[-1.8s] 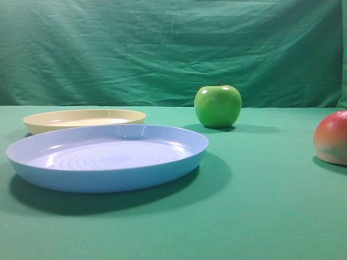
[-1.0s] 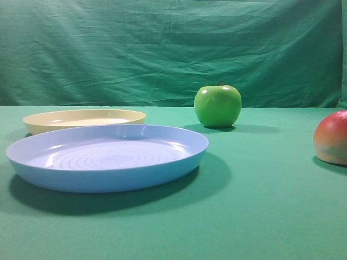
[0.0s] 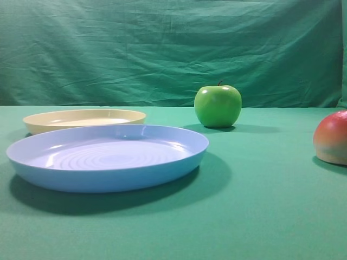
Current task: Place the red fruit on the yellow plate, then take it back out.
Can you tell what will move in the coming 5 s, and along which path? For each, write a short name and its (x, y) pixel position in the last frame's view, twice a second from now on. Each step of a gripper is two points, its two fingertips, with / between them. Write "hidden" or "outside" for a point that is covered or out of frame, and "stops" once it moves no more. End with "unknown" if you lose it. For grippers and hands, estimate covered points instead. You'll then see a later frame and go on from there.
red fruit: (342, 138) (342, 138) (342, 138) (342, 138) (342, 138) (341, 137) (281, 101) (199, 50) (121, 31) (97, 83) (92, 112)
black robot gripper: outside outside outside outside (337, 129)/(346, 122) (336, 142)/(346, 133) (275, 109)/(288, 100) (191, 55)/(206, 48) (113, 35)/(130, 28) (83, 87)/(114, 78) (72, 115)/(118, 105)

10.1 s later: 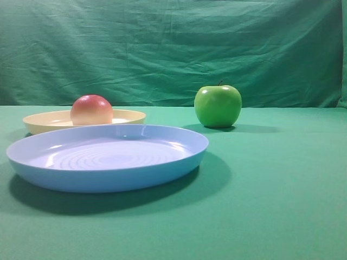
red fruit: (92, 112) (92, 112) (92, 112) (92, 112) (92, 112) (92, 112) (92, 112) (91, 106) (87, 73) (83, 40) (80, 12)
black robot gripper: outside outside outside outside outside (112, 8)/(131, 15) (61, 54)/(115, 60) (67, 95)/(116, 87) (68, 69)/(107, 63) (70, 44)/(99, 39) (71, 23)/(91, 19)

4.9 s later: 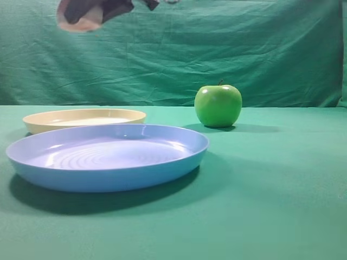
red fruit: (80, 12) hidden hidden hidden hidden (346, 139) stops
black robot gripper: (71, 23)/(91, 19) outside outside outside outside (342, 147)/(346, 140) outside outside outside outside outside

